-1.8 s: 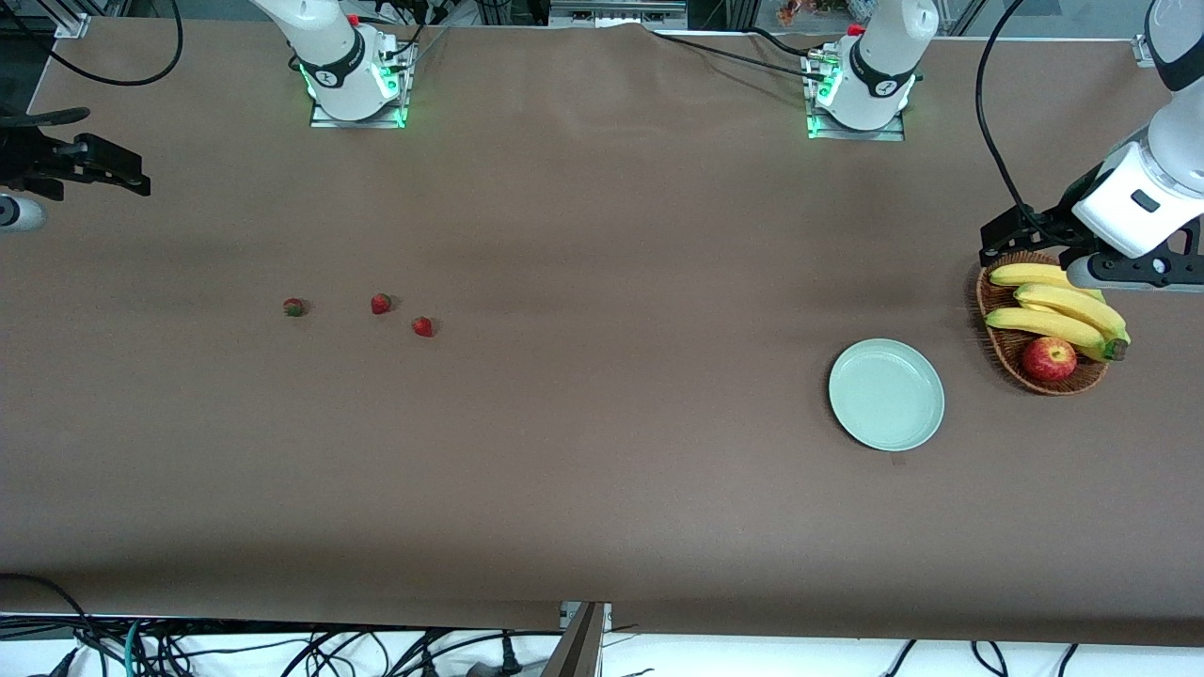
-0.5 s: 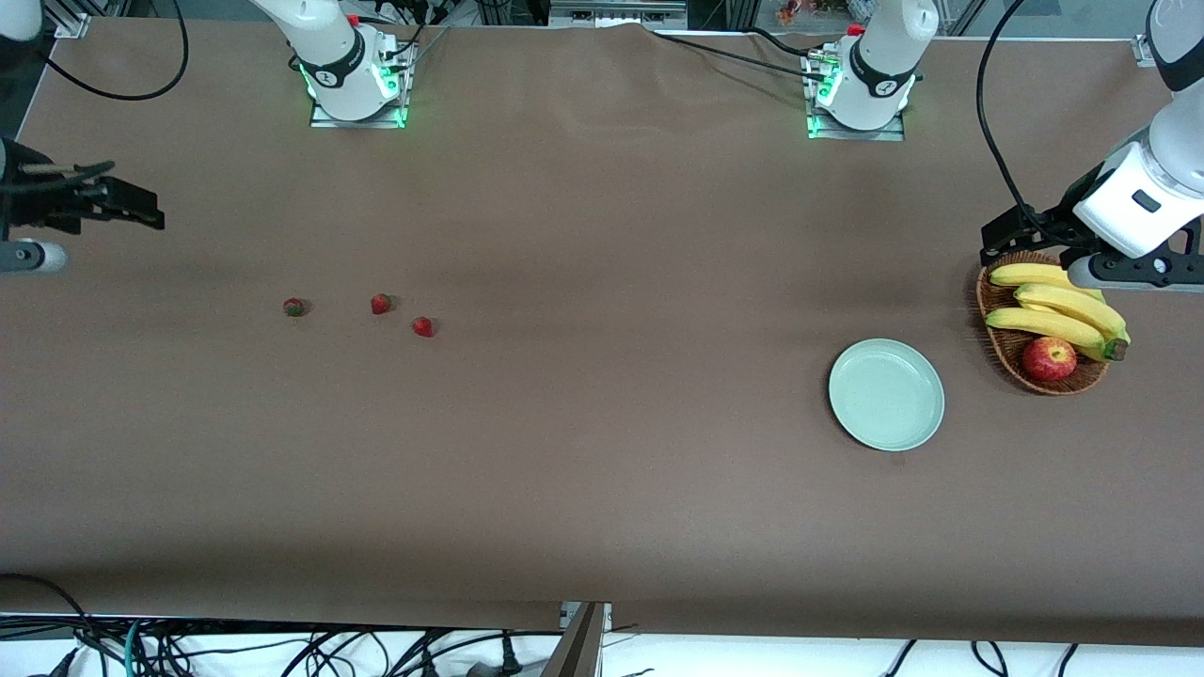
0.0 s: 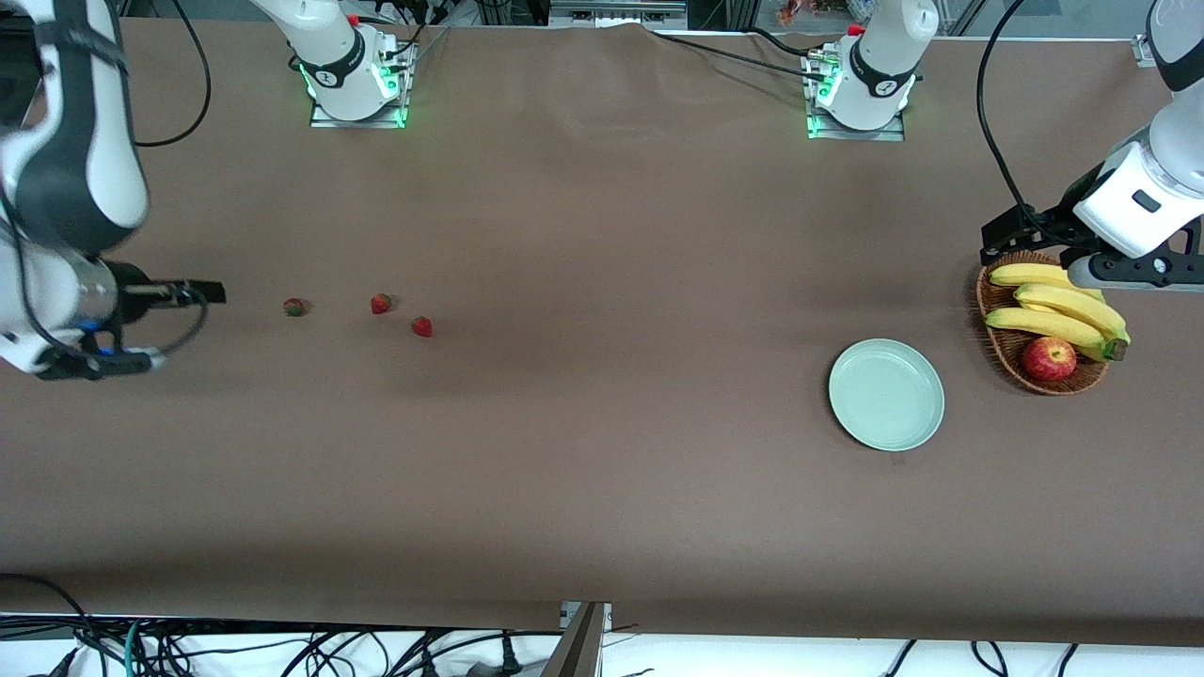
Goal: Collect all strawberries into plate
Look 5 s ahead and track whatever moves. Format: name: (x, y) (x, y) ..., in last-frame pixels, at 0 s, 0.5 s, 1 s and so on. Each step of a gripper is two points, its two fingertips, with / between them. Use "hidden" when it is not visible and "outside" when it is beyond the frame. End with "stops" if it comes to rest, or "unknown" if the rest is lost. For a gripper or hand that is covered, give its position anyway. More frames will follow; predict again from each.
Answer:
dark red strawberry: (295, 307) (295, 307) (295, 307) hidden hidden hidden hidden hidden hidden hidden (698, 355)
robot's left gripper: (985, 258)/(1058, 261) (985, 258)/(1058, 261) (985, 258)/(1058, 261) (985, 258)/(1058, 261) (986, 258)/(1058, 261) (987, 258)/(1060, 261) (988, 259)/(1061, 261) (988, 259)/(1061, 261) (987, 258)/(1059, 261) (949, 243)/(1018, 248) (858, 281)/(919, 293)
robot's right gripper: (158, 300)/(221, 296) (233, 327)/(285, 324) (263, 314)/(311, 311) (268, 309)/(314, 304) (281, 305)/(303, 303) (291, 328)/(306, 325) (391, 334)/(408, 332) (573, 329)/(589, 332) (668, 323)/(683, 326) (651, 336)/(690, 348) (490, 361)/(544, 364)

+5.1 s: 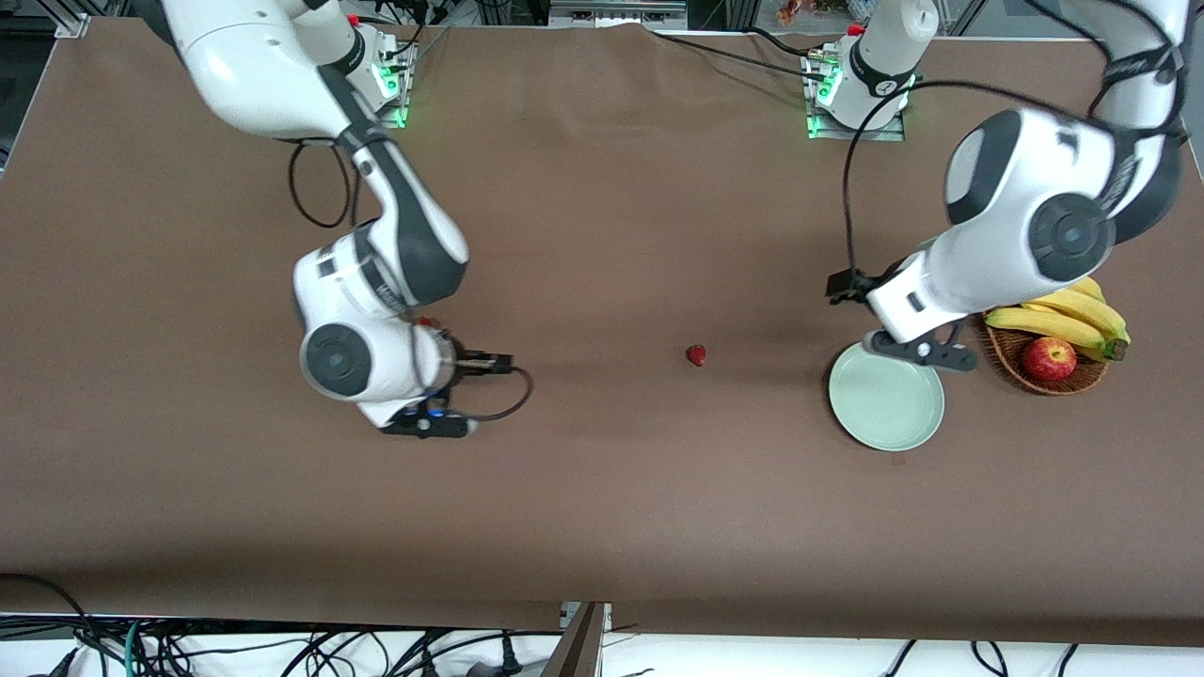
red strawberry: hidden (380, 303) (380, 303) (380, 303) hidden hidden hidden hidden hidden (704, 372) (704, 389)
robot's left gripper: (833, 299)/(892, 312) (746, 345)/(799, 352) (690, 351)/(739, 354) (678, 358)/(725, 360) (680, 354)/(701, 353) (707, 356)/(724, 356) (810, 368)/(828, 372) (869, 374)/(885, 381) (857, 377)/(878, 388) (848, 370)/(892, 396) (804, 359)/(854, 377)
robot's right gripper: (446, 362)/(499, 364) (346, 341)/(397, 340) (344, 310)/(392, 312) (351, 305)/(394, 306) (367, 304)/(384, 305) (363, 319)/(380, 319) (411, 336)/(430, 335) (559, 345)/(576, 347) (661, 347)/(676, 350) (680, 347)/(709, 355) (559, 362)/(611, 370)

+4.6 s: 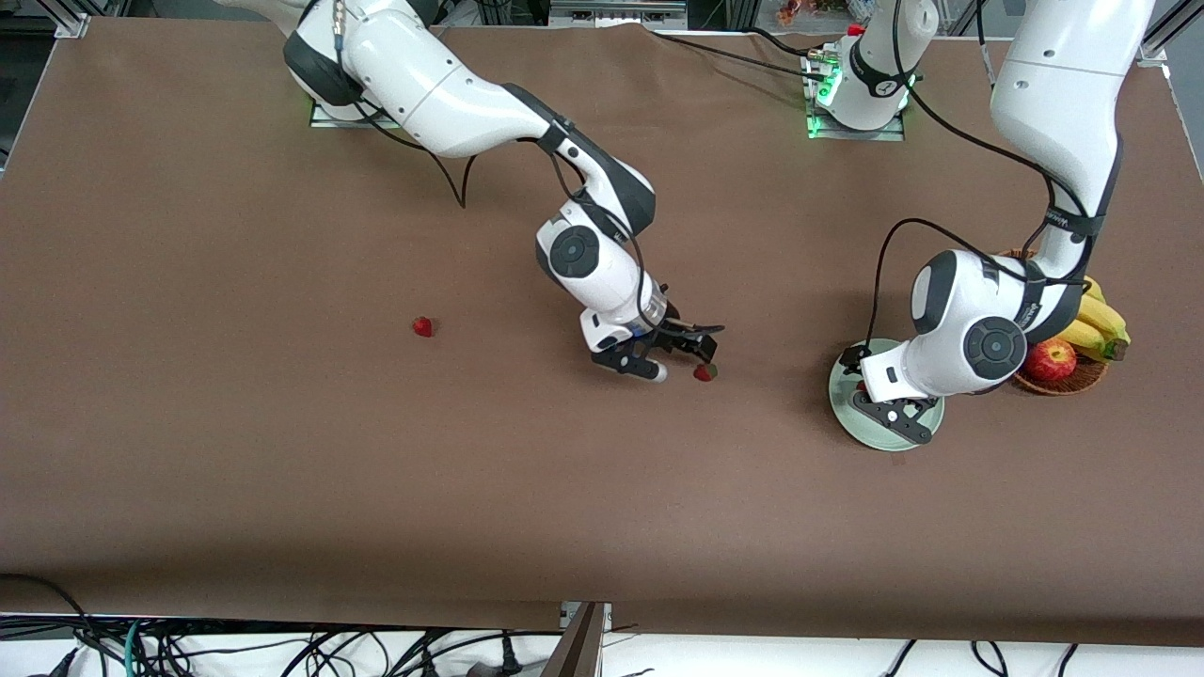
red strawberry: (704, 372) (704, 391) (704, 409) hidden hidden hidden hidden hidden hidden hidden hidden
red strawberry: (423, 327) (423, 327) (423, 327) hidden hidden hidden hidden hidden hidden (722, 352) (751, 335)
robot's left gripper: (848, 370)/(893, 396) (790, 358)/(840, 374) (709, 382)/(759, 394) (683, 400)/(730, 414) (691, 408)/(717, 415) (722, 397)/(740, 401) (819, 367)/(839, 372) (904, 380)/(922, 390) (893, 382)/(911, 393) (879, 378)/(921, 402) (819, 368)/(869, 385)
robot's right gripper: (674, 349)/(708, 358) (537, 364)/(590, 371) (393, 358)/(444, 358) (377, 344)/(424, 344) (389, 333)/(435, 332) (401, 327)/(436, 327) (418, 325)/(435, 325) (471, 340)/(488, 340) (629, 356)/(645, 360) (691, 345)/(710, 353) (644, 359)/(687, 376)

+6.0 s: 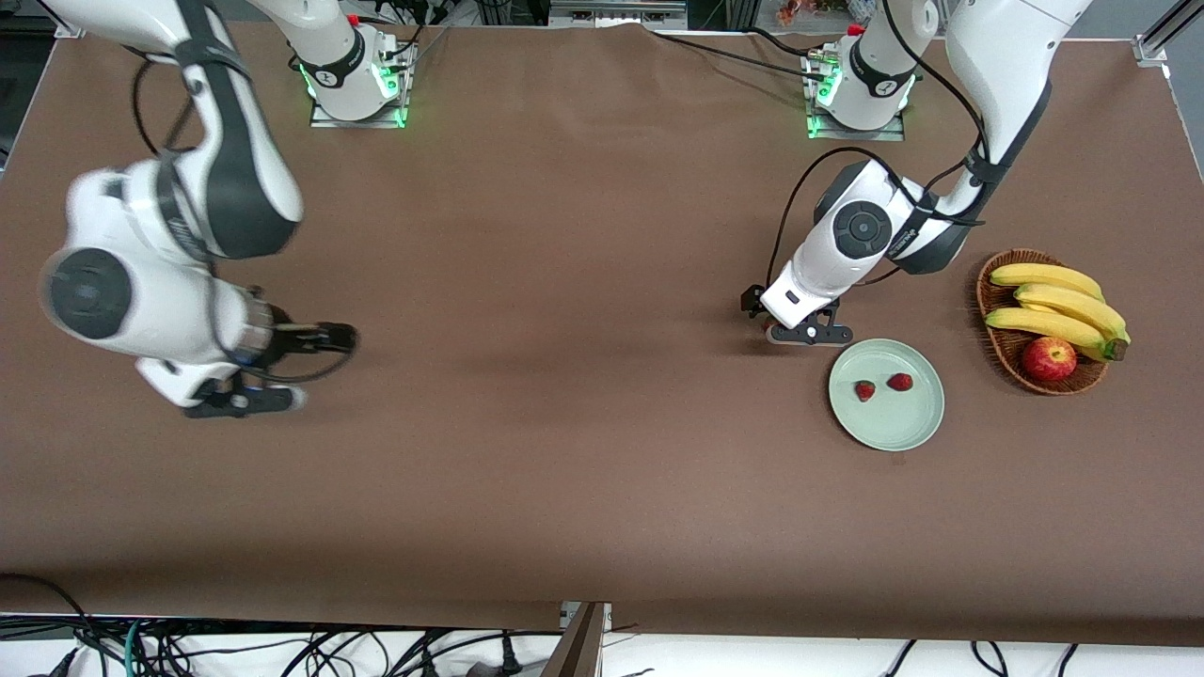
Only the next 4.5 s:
robot's left gripper: (752, 312)/(800, 315) (752, 318)/(795, 322) (765, 325)/(781, 326) (825, 329)/(843, 331) (868, 345)/(885, 351) (860, 349)/(895, 364) (893, 342)/(955, 362) (980, 342)/(1059, 355) (1007, 311)/(1086, 316) (1000, 268)/(1077, 273)
robot's right gripper: (286, 352)/(347, 348) (158, 278)/(231, 277) (130, 241)/(207, 242) (97, 199)/(179, 201) stops

